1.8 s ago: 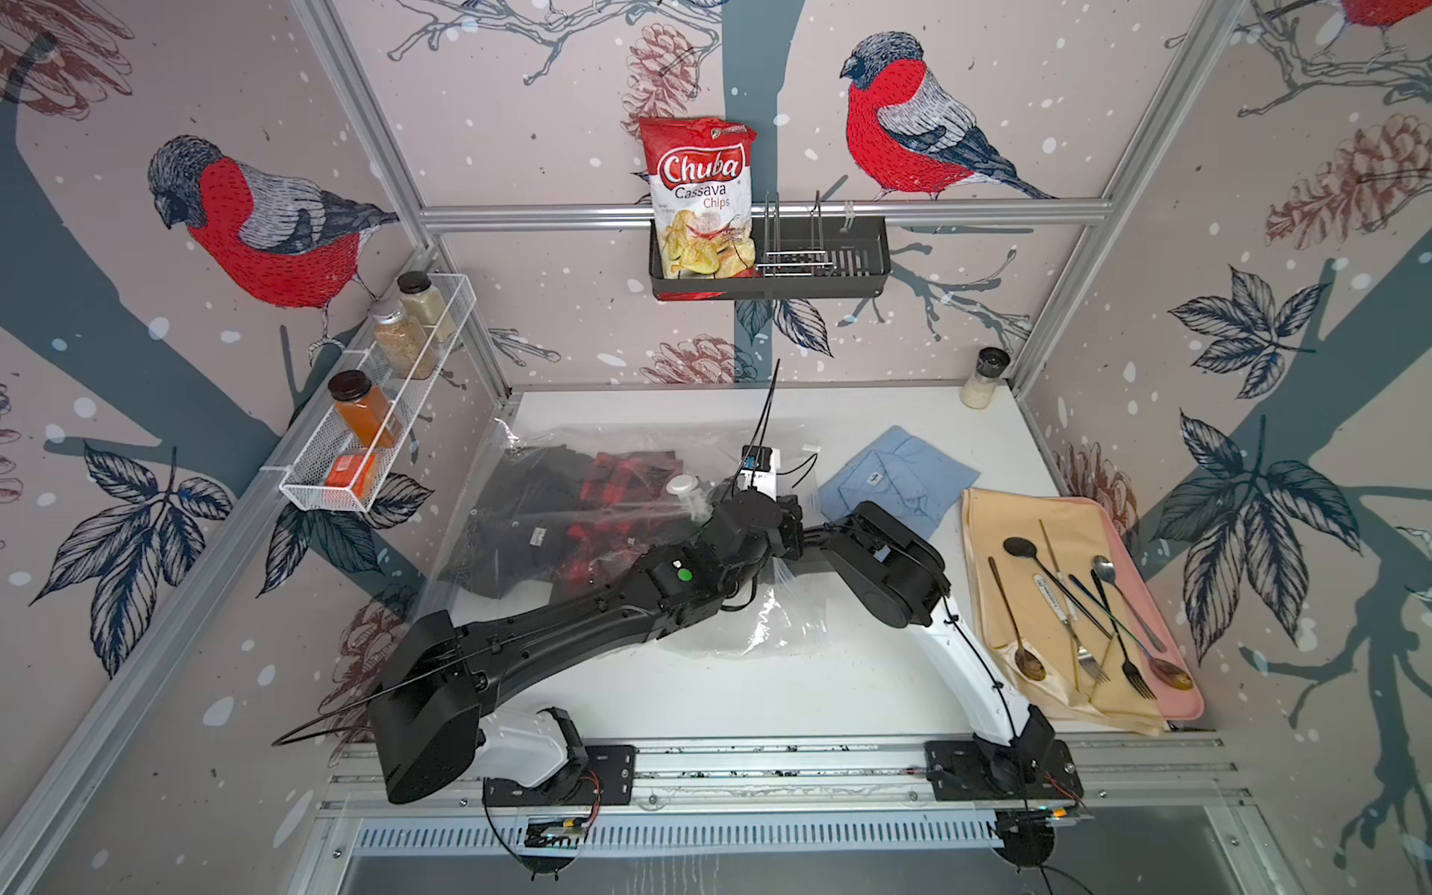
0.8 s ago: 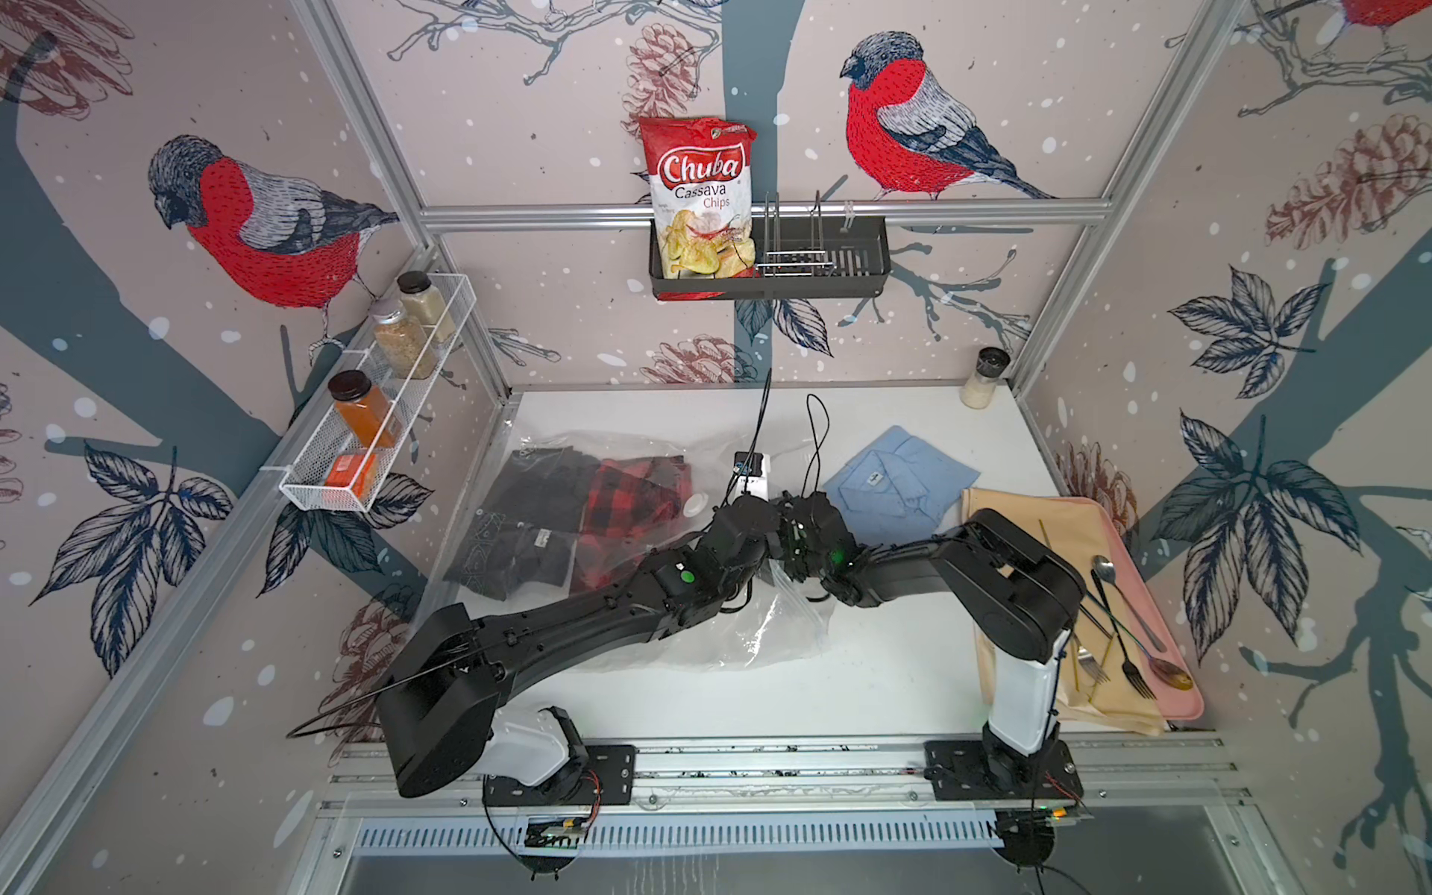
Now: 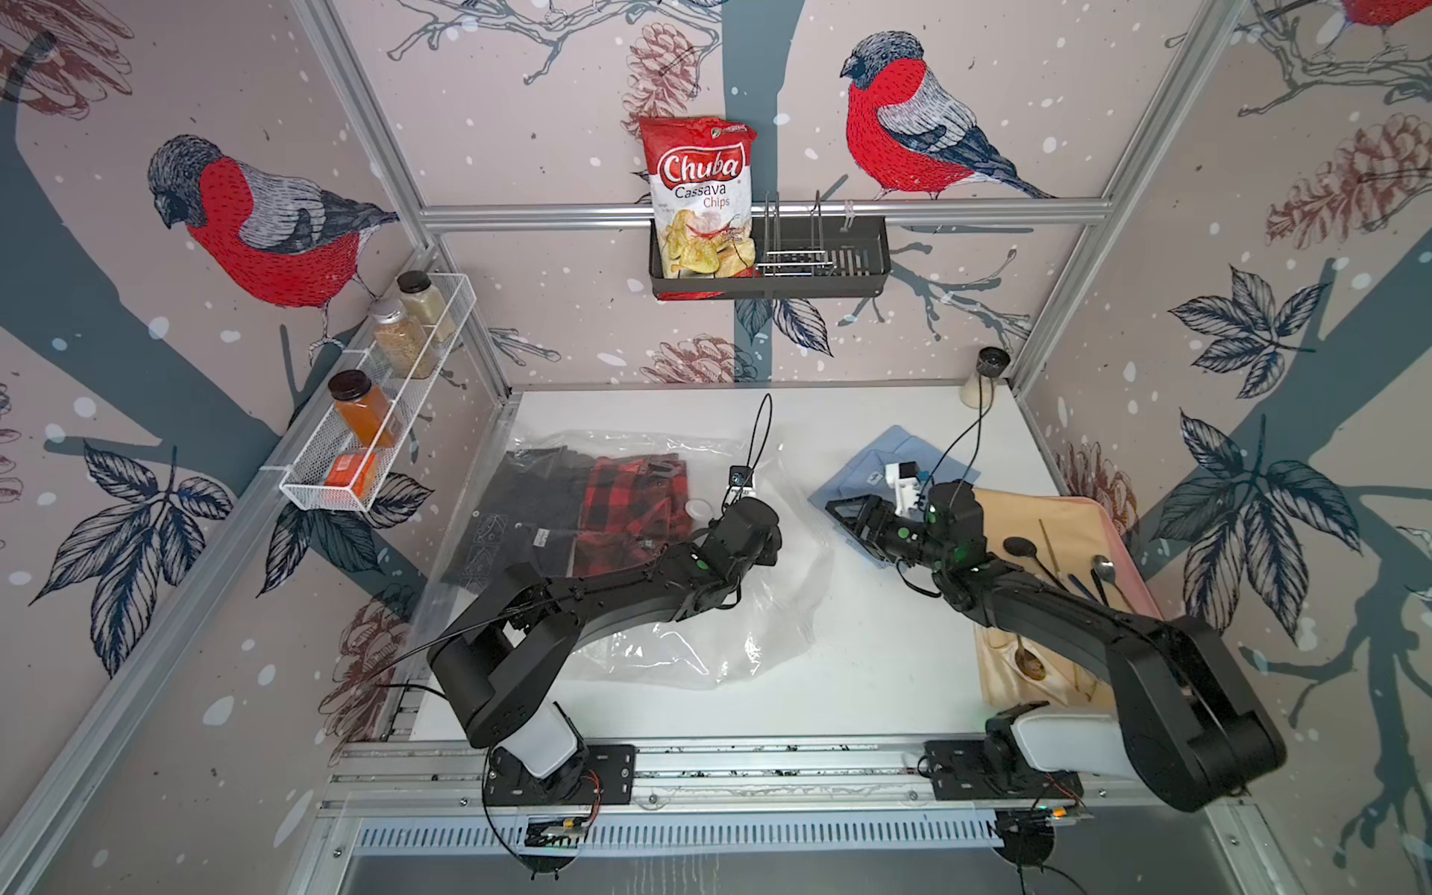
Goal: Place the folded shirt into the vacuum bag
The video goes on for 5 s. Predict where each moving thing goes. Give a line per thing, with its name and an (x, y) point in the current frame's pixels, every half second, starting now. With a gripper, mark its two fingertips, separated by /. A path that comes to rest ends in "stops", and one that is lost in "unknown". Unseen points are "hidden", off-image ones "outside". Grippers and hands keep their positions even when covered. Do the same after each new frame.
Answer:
folded light blue shirt: (893, 490) (891, 494) (895, 497) (893, 505) (893, 513) (893, 518) (894, 531) (895, 545) stops
robot's left gripper: (757, 519)/(758, 519) (738, 503)/(740, 503) (744, 500)/(745, 500) (742, 503)/(744, 503) (751, 509)/(752, 509) (756, 506)/(757, 507) (782, 515)/(783, 515) (773, 513)/(775, 514) (773, 511)/(774, 511) (785, 513)/(787, 513) (799, 520)/(801, 520)
robot's right gripper: (827, 507)/(841, 521) (826, 497)/(845, 510) (816, 518)/(840, 527) (844, 566)/(870, 576) (848, 541)/(871, 552) (837, 565)/(858, 572) (863, 577)/(887, 586) (842, 493)/(864, 497) (822, 484)/(843, 484) (821, 485)/(845, 484) (840, 483)/(844, 484)

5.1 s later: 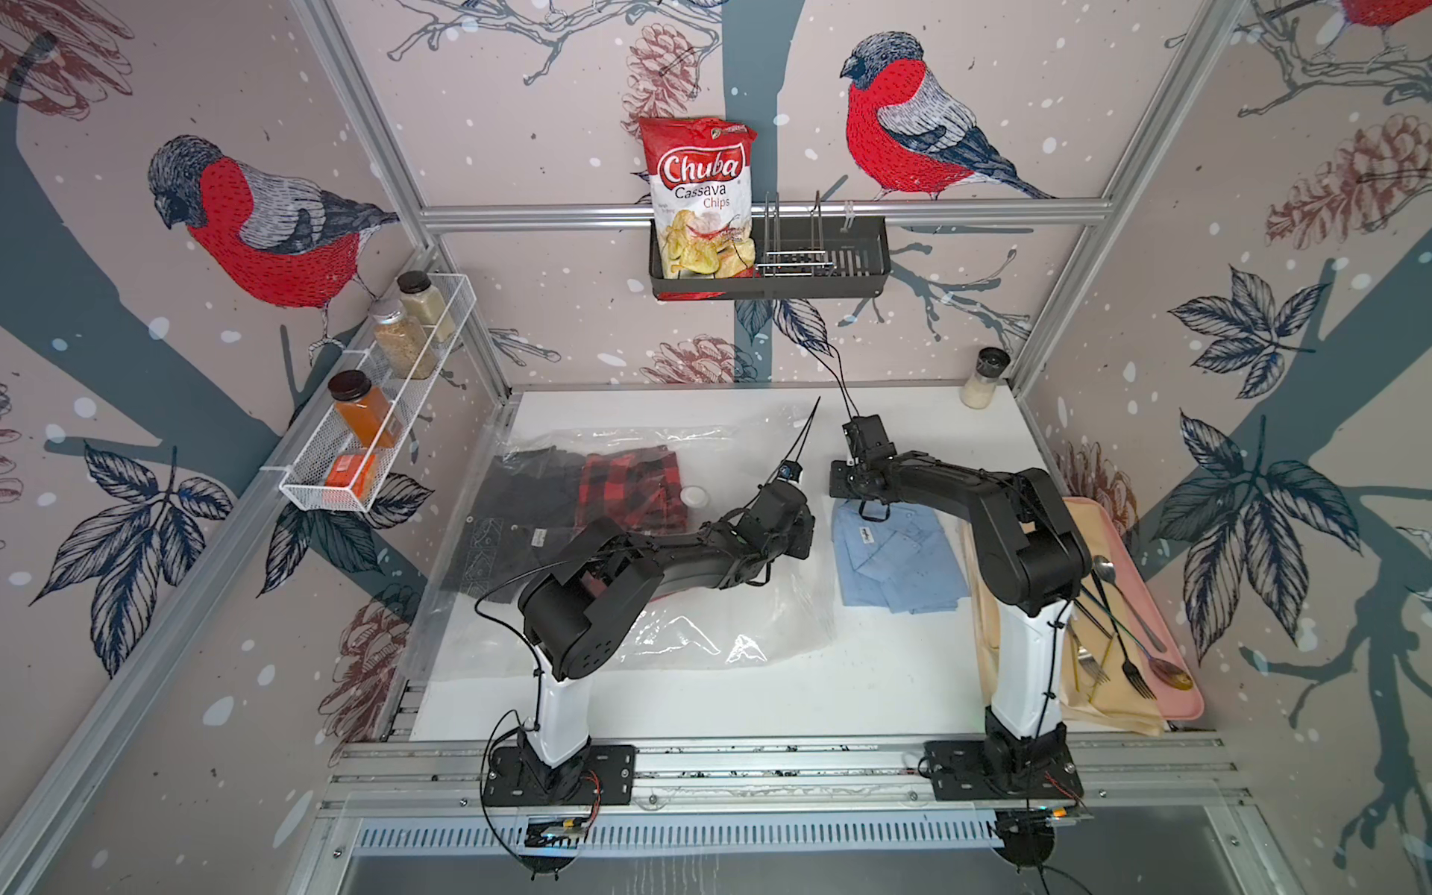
folded light blue shirt: (899, 555) (913, 575) (924, 583) (922, 582) (911, 577) (898, 570) (894, 565) (893, 562) (893, 559) (890, 552) (882, 533)
robot's left gripper: (801, 520)/(802, 520) (804, 521)/(805, 522) (814, 518)/(815, 518) (831, 526)/(832, 526) (831, 529)/(832, 530) (826, 527)/(828, 528) (825, 540)/(826, 540) (827, 547)/(829, 547) stops
robot's right gripper: (842, 486)/(843, 486) (846, 505)/(848, 505) (862, 503)/(864, 503) (868, 497)/(870, 498) (843, 496)/(845, 496) (827, 496)/(828, 496) (826, 496)/(827, 496) (820, 487)/(822, 488) (819, 478)/(836, 487) (844, 528)/(866, 535) (846, 590)/(872, 590)

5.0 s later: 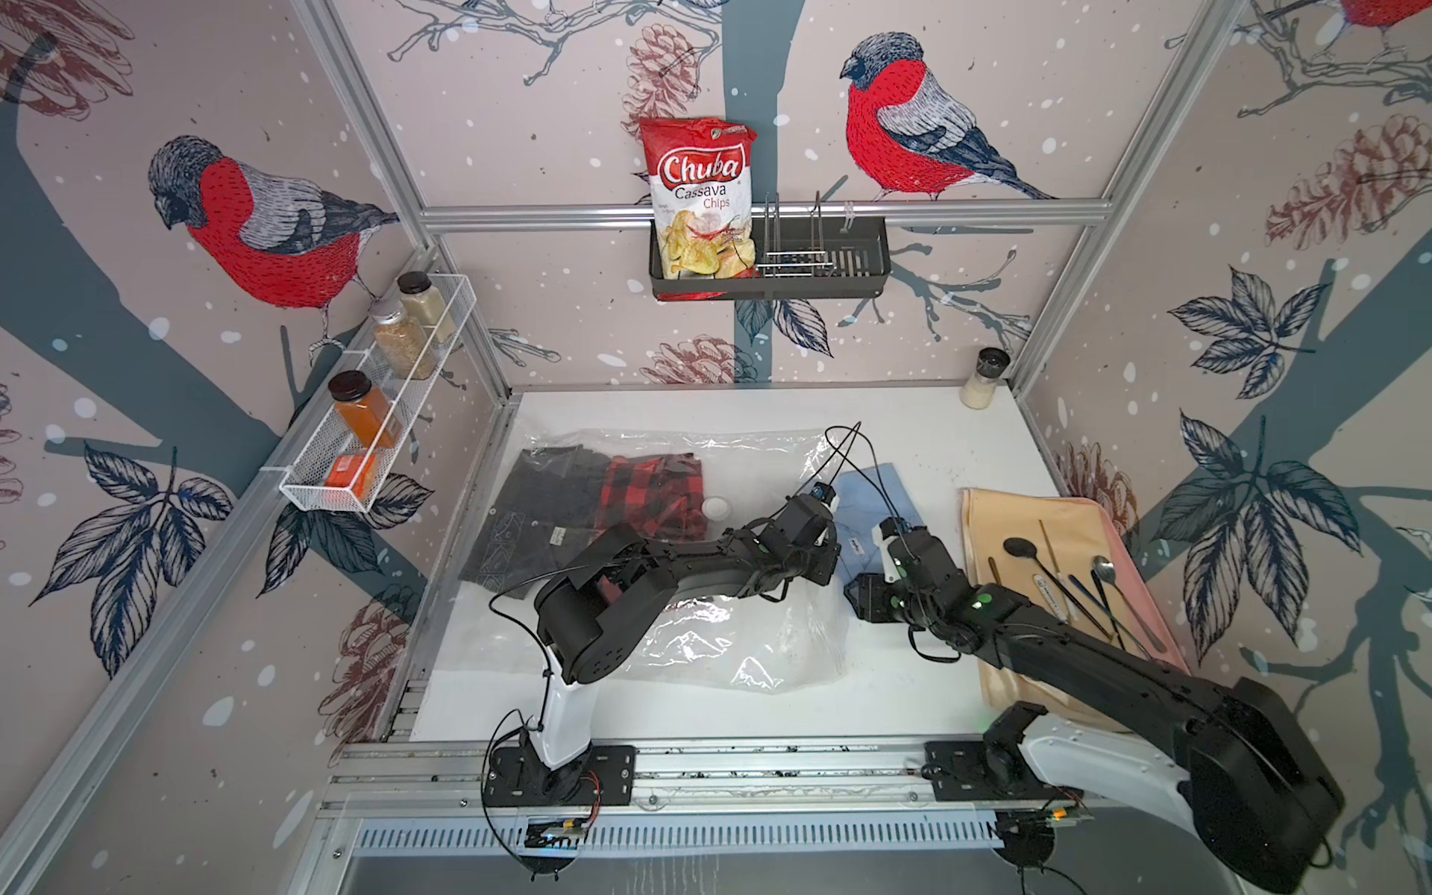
folded light blue shirt: (882, 533) (884, 533) (884, 533) (879, 537) (877, 542) (877, 547) (878, 552) (879, 555) (878, 555) (868, 557) (847, 553)
robot's right gripper: (846, 590)/(872, 590) (846, 609)/(869, 608) (856, 598)/(857, 598) (842, 584)/(843, 584) (826, 595)/(841, 597) (826, 602)/(835, 605) (832, 580)/(849, 587) (931, 566)/(955, 591) (916, 578)/(939, 602) (913, 593)/(919, 599) (870, 581)/(871, 582)

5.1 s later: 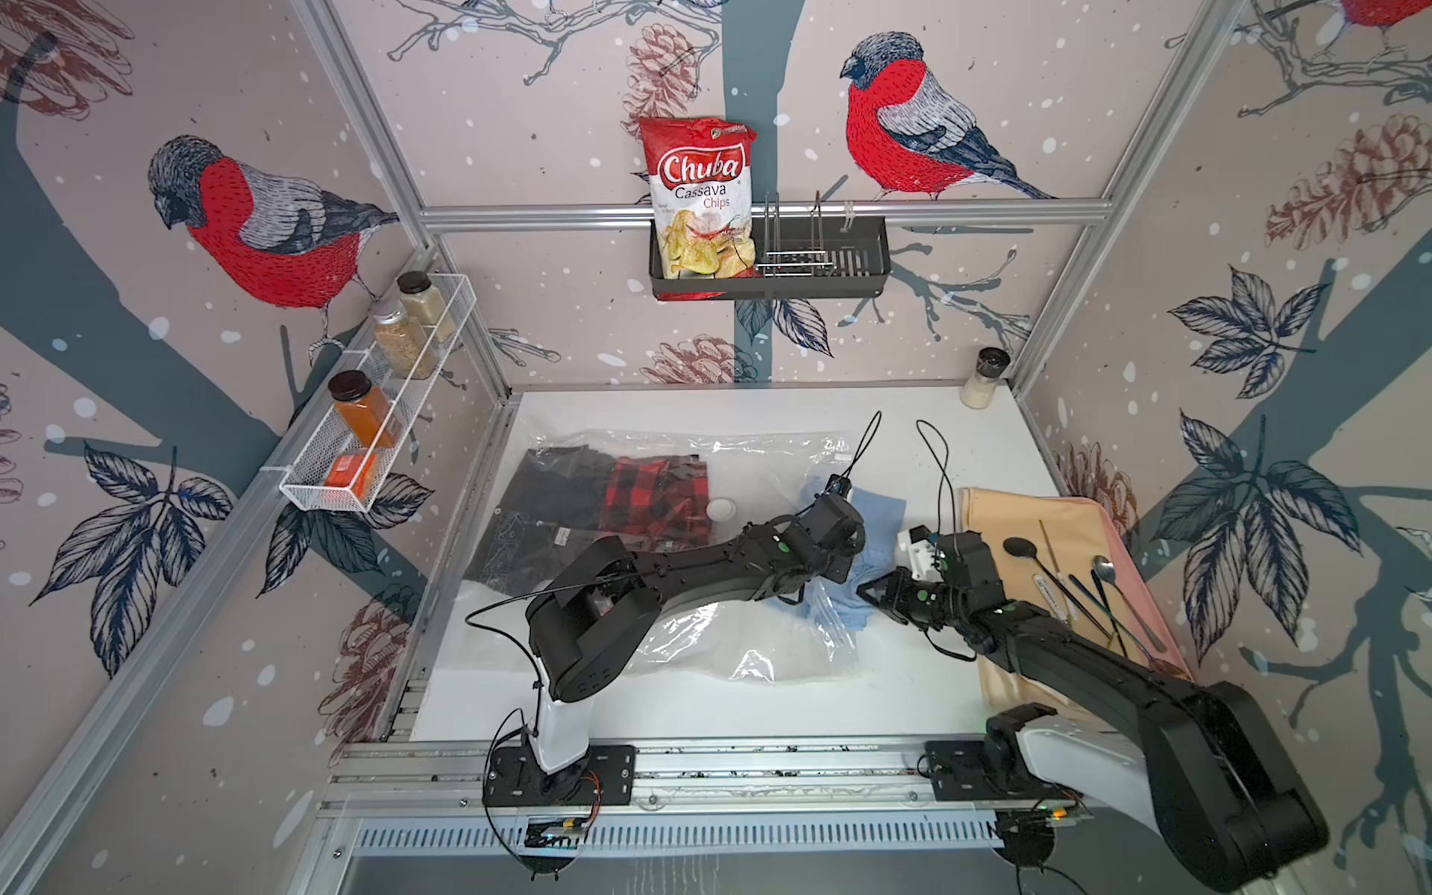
folded light blue shirt: (841, 553) (837, 559) (838, 559) (826, 556) (802, 549) (801, 546) (790, 547) stops
robot's left gripper: (837, 542)/(838, 543) (839, 542)/(840, 542) (839, 546)/(841, 547) (844, 545)/(845, 546) (847, 540)/(849, 540) (845, 541)/(846, 541) (844, 543)/(845, 544) (845, 546)/(846, 546) (846, 547)/(847, 548) (846, 546)/(848, 546) (852, 523)/(887, 542)
robot's right gripper: (858, 591)/(859, 591) (846, 579)/(869, 595) (890, 574)/(917, 599) (865, 559)/(867, 560) (835, 549)/(836, 550) (844, 539)/(845, 539) (830, 541)/(839, 545) (834, 585)/(843, 590) (819, 604)/(822, 605) (817, 596)/(831, 603) (892, 544)/(916, 559)

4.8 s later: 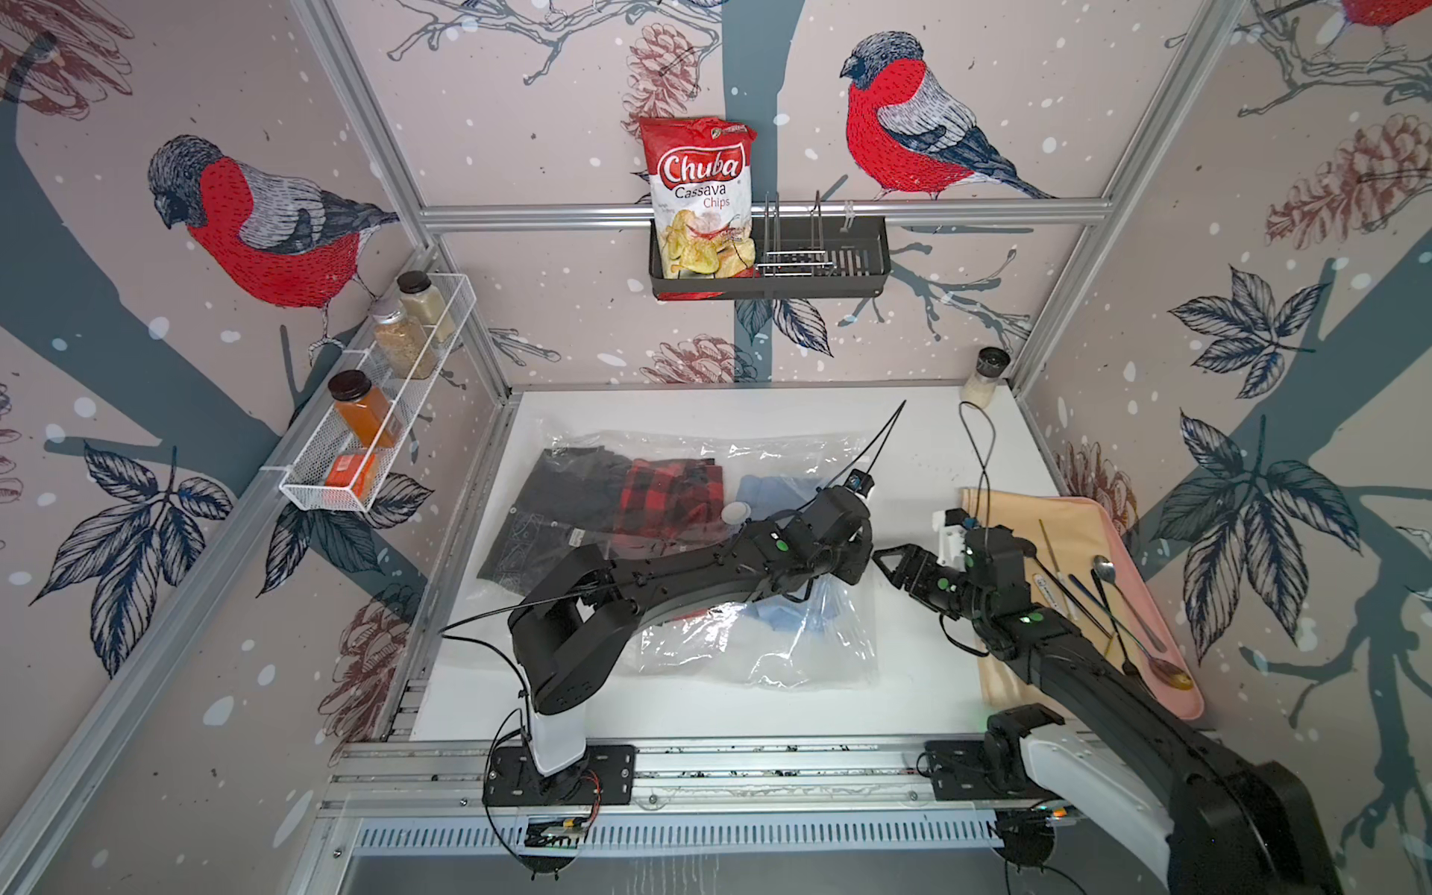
folded light blue shirt: (790, 553) (785, 553) (783, 553) (783, 553) (783, 553) (794, 548) (803, 544) (803, 545) (811, 576) (805, 609) (796, 603)
clear plastic vacuum bag: (678, 559) (678, 566) (680, 566) (680, 566) (682, 568) (705, 552) (732, 530) (732, 530) (740, 545) (753, 555) (769, 537)
red plaid shirt: (667, 539) (667, 541) (669, 541) (669, 541) (669, 541) (684, 516) (705, 490) (705, 490) (721, 503) (740, 513) (771, 495)
dark grey shirt: (555, 519) (555, 519) (555, 519) (555, 519) (555, 519) (588, 476) (633, 432) (637, 434) (662, 436) (691, 431) (747, 412)
robot's left gripper: (851, 536)/(867, 544) (805, 511)/(855, 532) (709, 529)/(757, 531) (673, 537)/(723, 532) (602, 540)/(650, 521) (601, 534)/(643, 512) (644, 472)/(683, 456) (569, 512)/(611, 484) (564, 515)/(601, 486) (675, 478)/(714, 465) (744, 437)/(780, 434)
robot's right gripper: (873, 556)/(895, 570) (883, 525)/(906, 537) (809, 555)/(828, 560) (863, 547)/(879, 560) (797, 508)/(812, 515) (813, 543)/(826, 551) (828, 566)/(847, 575) (809, 480)/(827, 488) (822, 530)/(838, 537) (832, 577)/(848, 584) (824, 599)/(842, 606)

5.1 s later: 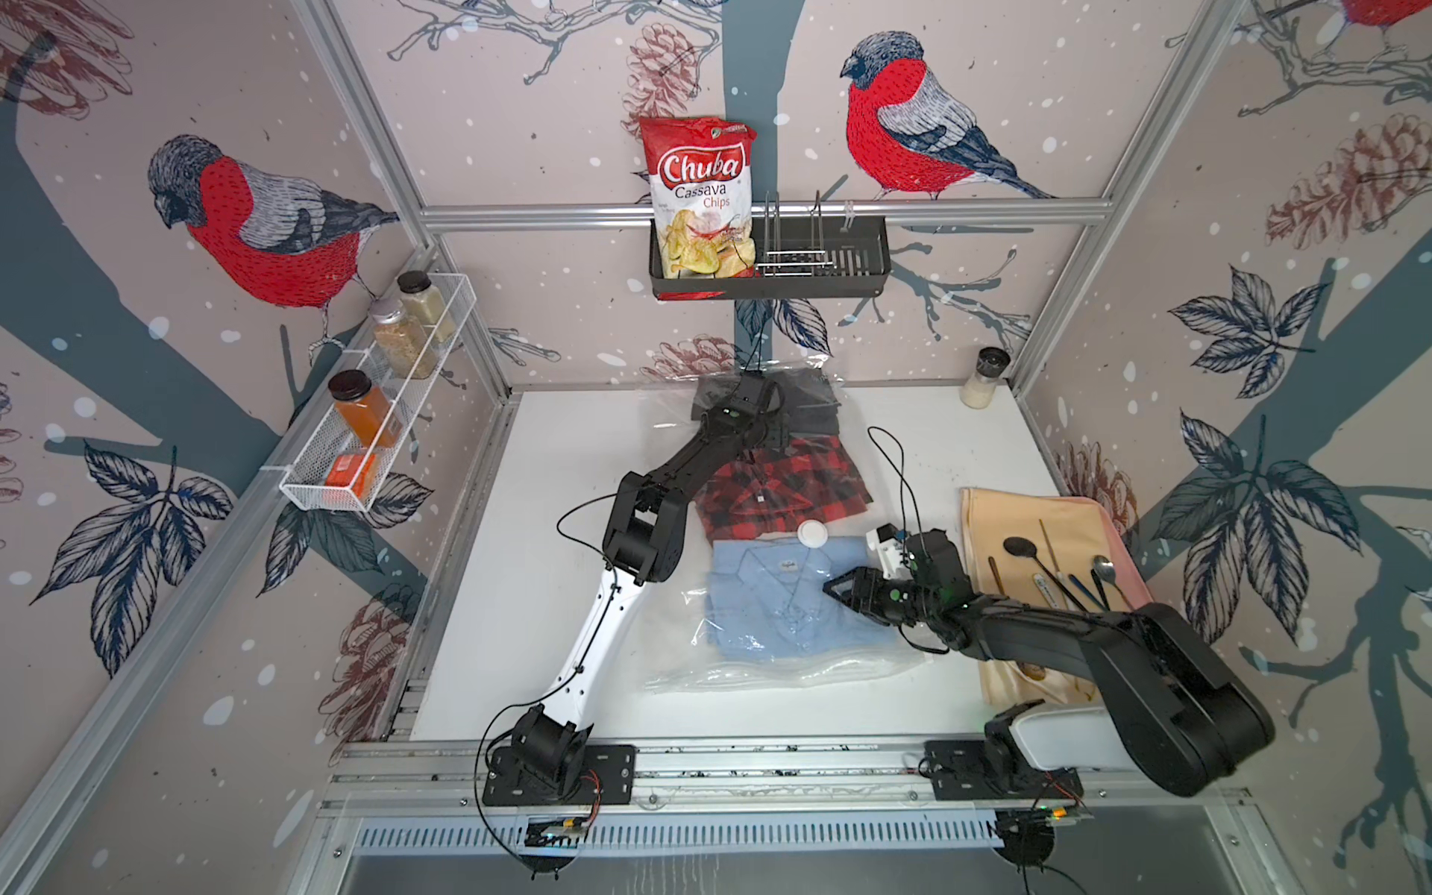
folded light blue shirt: (794, 597) (797, 597) (797, 597) (776, 584) (779, 584) (777, 584) (774, 584) (770, 584) (769, 584) (766, 584) (754, 573)
clear plastic vacuum bag: (774, 530) (774, 530) (774, 530) (764, 522) (765, 524) (764, 522) (760, 519) (759, 517) (758, 516) (756, 513) (750, 492)
robot's left gripper: (748, 431)/(783, 431) (722, 450)/(767, 451) (701, 586)/(748, 589) (664, 561)/(712, 557) (715, 567)/(765, 578) (762, 602)/(809, 627) (805, 626)/(849, 673) (841, 637)/(878, 693) (833, 644)/(839, 651) (819, 618)/(820, 619) (783, 582)/(784, 584)
robot's right gripper: (825, 588)/(842, 597) (818, 582)/(836, 590) (842, 606)/(859, 618) (823, 579)/(839, 591) (915, 572)/(941, 598) (910, 615)/(920, 625) (902, 607)/(903, 608) (899, 592)/(899, 593) (899, 590)/(899, 591) (907, 530)/(923, 565) (894, 501)/(922, 511)

